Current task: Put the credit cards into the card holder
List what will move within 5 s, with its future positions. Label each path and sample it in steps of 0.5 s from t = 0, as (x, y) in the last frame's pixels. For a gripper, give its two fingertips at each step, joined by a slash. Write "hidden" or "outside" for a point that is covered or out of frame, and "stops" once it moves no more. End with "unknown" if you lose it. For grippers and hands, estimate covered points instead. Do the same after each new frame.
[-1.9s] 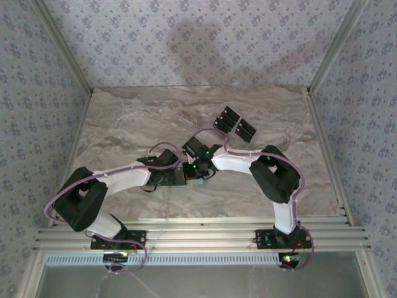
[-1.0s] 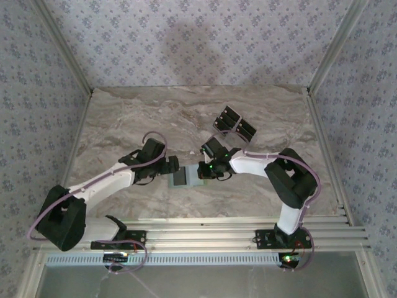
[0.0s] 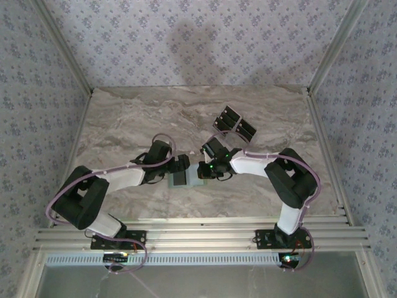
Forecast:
green card holder: (187, 176) (190, 177) (193, 177) (199, 180) (204, 184) (205, 184) (204, 184) (205, 184) (207, 183) stops
robot's left gripper: (168, 166)/(186, 162) (171, 167)/(189, 162) (175, 163)/(192, 158) (187, 161)/(204, 156) (211, 170)/(228, 167) (209, 165)/(227, 162) (202, 170)/(220, 166) (200, 171)/(218, 168) (208, 176)/(226, 173) (210, 180)/(228, 176) (215, 166)/(235, 164)
robot's right gripper: (200, 175)/(201, 175) (200, 175)/(201, 175) (201, 167)/(202, 167) (231, 162)/(232, 162) (237, 168)/(240, 169) (223, 187)/(232, 189) (220, 192)/(224, 193) (224, 178)/(224, 178) (226, 175)/(232, 176) (239, 168)/(247, 171) (238, 170)/(246, 173)

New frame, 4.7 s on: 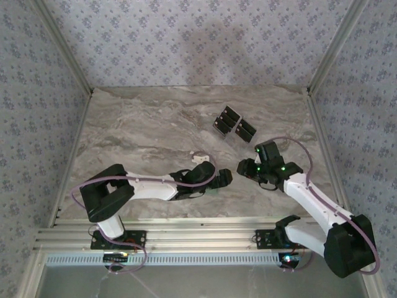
robot's left gripper: (210, 179)/(229, 175) (206, 153)/(228, 152) (172, 173)/(195, 177) (180, 179)/(201, 185) (182, 182)/(203, 188) stops
robot's right gripper: (239, 169)/(248, 173) (235, 172)/(244, 175) (232, 180)/(241, 183) (230, 180)/(239, 182) (227, 179)/(237, 181) (225, 178)/(233, 179) (227, 179)/(231, 179) (225, 179)/(231, 180) stops

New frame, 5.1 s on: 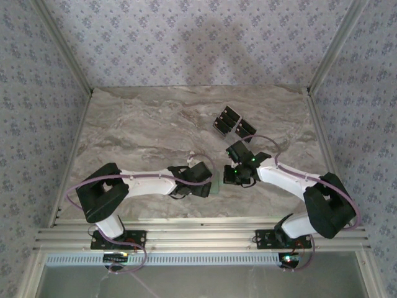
robot's left gripper: (183, 181)/(204, 187) (184, 181)/(205, 186) (181, 181)/(202, 186) (175, 182)/(196, 186) (180, 182)/(201, 187) stops
robot's right gripper: (227, 180)/(228, 180) (220, 177)/(221, 177) (213, 178)/(213, 178) (213, 178)/(213, 178) (212, 178)/(213, 178) (211, 176)/(211, 176) stops

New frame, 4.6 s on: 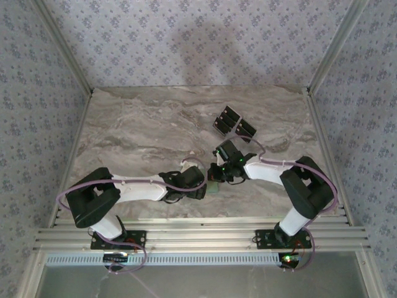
robot's left gripper: (180, 183)/(201, 188) (180, 183)/(201, 188) (180, 183)/(201, 188) (179, 180)/(200, 184) (169, 174)/(190, 174) (169, 174)/(190, 174) (171, 175)/(192, 175) (172, 175)/(193, 175) (167, 167)/(188, 165) (147, 150)/(169, 146) (114, 140)/(139, 135)
robot's right gripper: (210, 179)/(210, 179) (209, 177)/(209, 178) (206, 173)/(207, 173) (207, 175)/(207, 175) (207, 175)/(207, 176) (206, 176)/(206, 176) (206, 177)/(207, 178) (206, 178)/(206, 178) (199, 174)/(206, 174) (204, 149)/(215, 150) (263, 126)/(284, 136)

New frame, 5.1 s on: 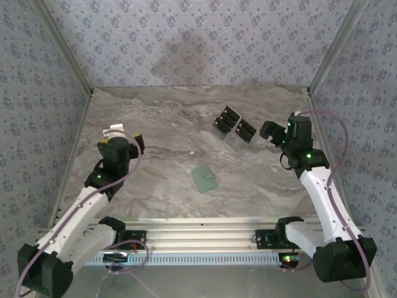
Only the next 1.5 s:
robot's left gripper: (110, 140)/(135, 135) (104, 148)/(126, 145) (114, 147)/(135, 146) (112, 143)/(133, 141)
robot's right gripper: (267, 127)/(287, 137) (276, 141)/(297, 149) (270, 144)/(291, 148) (266, 143)/(287, 145)

